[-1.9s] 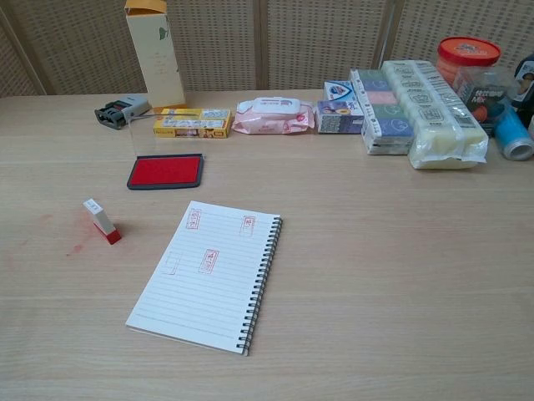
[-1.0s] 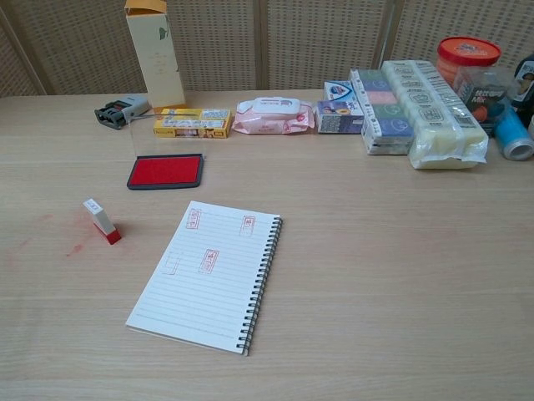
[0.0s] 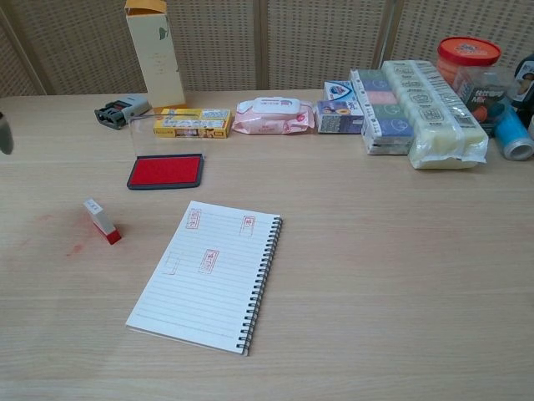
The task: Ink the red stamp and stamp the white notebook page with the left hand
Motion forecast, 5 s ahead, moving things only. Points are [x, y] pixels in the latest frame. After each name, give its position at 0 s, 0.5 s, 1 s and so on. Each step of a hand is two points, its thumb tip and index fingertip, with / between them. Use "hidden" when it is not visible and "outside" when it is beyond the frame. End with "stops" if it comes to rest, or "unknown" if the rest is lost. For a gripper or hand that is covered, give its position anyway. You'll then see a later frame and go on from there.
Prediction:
red and white stamp: [103, 221] [103, 221] [103, 221] [103, 221] [105, 220] [108, 219] [107, 210] [108, 172] [119, 150] [137, 154] [145, 159]
left robot hand: [0, 174]/[8, 153] [48, 195]/[73, 172] [63, 211]/[88, 190] [78, 213]/[102, 195] [91, 212]/[111, 199] [95, 207]/[108, 203] [91, 196]/[103, 195] [91, 159]/[104, 157] [105, 137]/[116, 135] [125, 142]/[136, 140] [137, 151]/[148, 150]

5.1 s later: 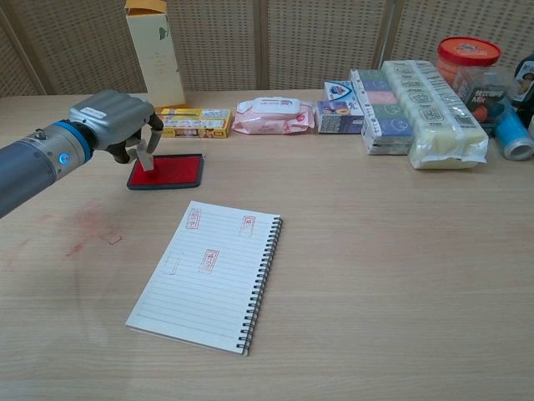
red and white stamp: [146, 159] [150, 137] [159, 165] [174, 231] [202, 270] [219, 292] [223, 297] [220, 284] [198, 220] [122, 183] [88, 203]
left robot hand: [139, 152]/[149, 152] [139, 128]/[150, 126] [144, 155]/[159, 154] [160, 218]/[176, 221] [189, 255]/[206, 261] [208, 279]/[225, 287] [212, 286]/[230, 295] [208, 274]/[227, 282] [182, 210]/[202, 215] [106, 176]/[124, 176] [74, 196]/[89, 194]

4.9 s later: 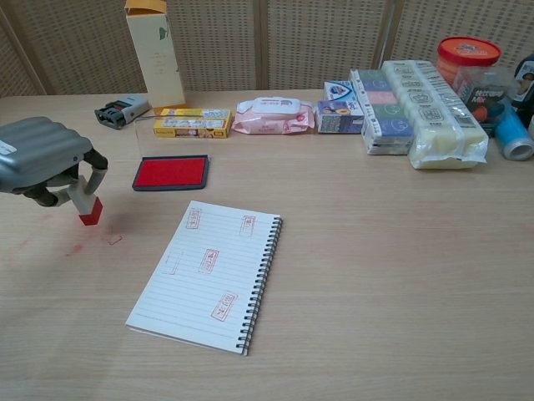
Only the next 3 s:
red and white stamp: [85, 200] [94, 208] stops
left robot hand: [71, 194]/[87, 193] [82, 201]/[95, 198] [84, 200]/[96, 197] [82, 197]/[95, 194] [78, 191]/[96, 182] [62, 146]/[79, 133] [37, 63]/[44, 49]

